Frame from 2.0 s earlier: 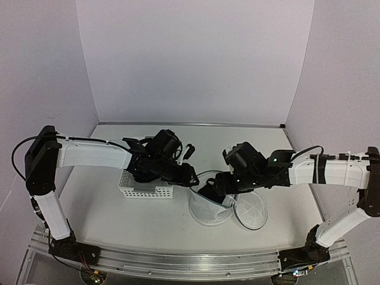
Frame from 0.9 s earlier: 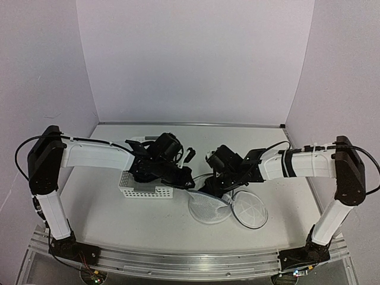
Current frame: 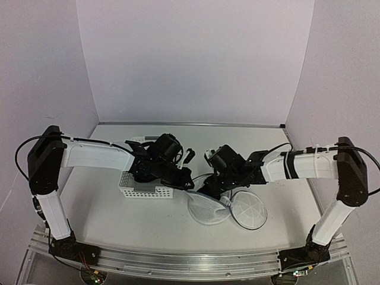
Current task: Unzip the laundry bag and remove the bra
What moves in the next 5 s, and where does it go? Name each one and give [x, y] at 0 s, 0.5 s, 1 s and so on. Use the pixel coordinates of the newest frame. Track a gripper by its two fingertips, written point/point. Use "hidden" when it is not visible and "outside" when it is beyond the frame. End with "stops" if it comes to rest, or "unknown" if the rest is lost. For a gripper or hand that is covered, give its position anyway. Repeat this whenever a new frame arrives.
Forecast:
white mesh laundry bag: [224, 204] [224, 204] [224, 204] [224, 204] [224, 202] [223, 203] [220, 201] [217, 194] [223, 209] stops
black bra: [210, 195] [210, 194] [209, 195] [209, 195] [208, 197] [207, 197] [207, 192] [209, 188] [213, 193] [218, 174] [229, 141]
robot's right gripper: [214, 183]/[214, 183] [221, 168]/[222, 168] [211, 183]/[222, 179] [201, 188]/[215, 181] [198, 193]/[214, 185] [205, 194]/[205, 193] [207, 181]/[208, 180] [212, 170]/[213, 169] [221, 183]/[221, 182] [230, 160]/[231, 159] [241, 120]/[242, 120]

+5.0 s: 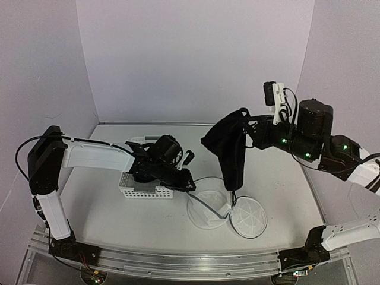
black bra: [229, 144] [228, 110] [206, 93] [176, 89] [154, 112] [150, 140] [152, 157] [154, 165] [156, 164] stops
robot's left gripper: [190, 188]/[195, 189] [188, 180]/[200, 182] [179, 153]/[194, 155] [154, 140]/[165, 145] [132, 133]/[142, 140] [129, 136]/[139, 143] [129, 136]/[139, 142] [132, 139]/[143, 144] [138, 144]/[151, 149] [149, 153]/[162, 158] [173, 162]/[187, 168]
robot's right gripper: [241, 120]/[242, 120] [245, 84]/[245, 84] [225, 61]/[226, 61] [184, 59]/[185, 59] [157, 86]/[157, 87] [149, 117]/[150, 117] [156, 137]/[157, 137] [156, 147]/[164, 151] [164, 137]/[175, 141] [189, 132]/[202, 136] [231, 152]/[249, 155]

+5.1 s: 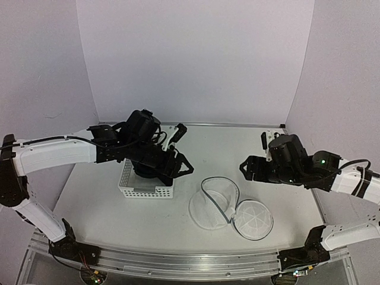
white mesh laundry bag: [227, 210] [227, 210] [227, 210] [226, 208] [219, 206] [213, 202] [211, 202] [210, 202] [210, 201] [211, 197] [213, 193]
robot's left gripper: [179, 165]/[193, 171] [200, 178]/[213, 182] [205, 185]/[214, 188] [204, 184]/[205, 185] [194, 182]/[194, 182] [193, 177]/[193, 177] [193, 178]/[194, 178] [194, 178]/[194, 178] [194, 178]/[195, 178] [195, 179]/[196, 179] [199, 182]/[200, 182]
robot's right gripper: [241, 167]/[259, 170] [263, 200]/[281, 204] [266, 216]/[285, 222] [261, 213]/[279, 220] [252, 215]/[268, 223] [247, 212]/[260, 223] [248, 213]/[255, 221] [253, 219]/[253, 219] [252, 213]/[252, 213] [253, 189]/[253, 190] [255, 172]/[255, 172]

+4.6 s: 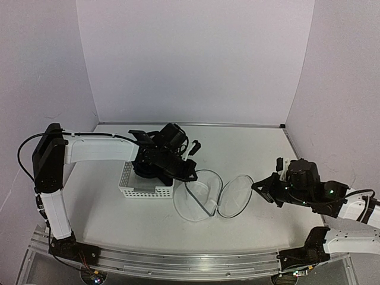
white mesh laundry bag: [211, 196] [214, 193] [217, 190] [215, 189] [210, 189] [205, 191] [200, 198] [199, 201] [198, 204] [200, 203] [201, 202]
robot's left gripper: [195, 179]/[196, 179] [200, 182]/[201, 183] [205, 181]/[209, 182] [194, 172]/[207, 173] [173, 158]/[189, 159] [158, 161]/[174, 163] [155, 161]/[171, 162] [160, 172]/[175, 173] [166, 178]/[180, 180] [168, 172]/[181, 174] [164, 170]/[178, 171]
robot's right gripper: [253, 186]/[253, 186] [253, 170]/[253, 170] [246, 164]/[246, 164] [238, 164]/[238, 164] [222, 164]/[223, 164] [198, 178]/[199, 177] [188, 202]/[188, 202] [183, 211]/[183, 211] [183, 225]/[184, 223] [178, 217]/[187, 209] [194, 185]/[205, 181]

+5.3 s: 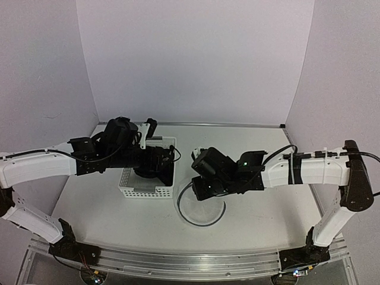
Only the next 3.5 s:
white mesh laundry bag: [201, 201] [201, 201] [204, 201] [217, 193] [225, 181] stops
robot's left gripper: [157, 157]/[171, 159] [147, 154]/[162, 156] [147, 156]/[162, 158] [146, 157]/[162, 158] [140, 154]/[155, 153] [125, 135]/[144, 133] [93, 127]/[114, 121] [78, 141]/[99, 133]
robot's right gripper: [194, 188]/[204, 185] [188, 192]/[197, 191] [197, 199]/[205, 197] [210, 191]/[218, 191] [220, 172]/[228, 172] [219, 150]/[238, 150] [253, 129]/[279, 131] [288, 150]/[310, 157]

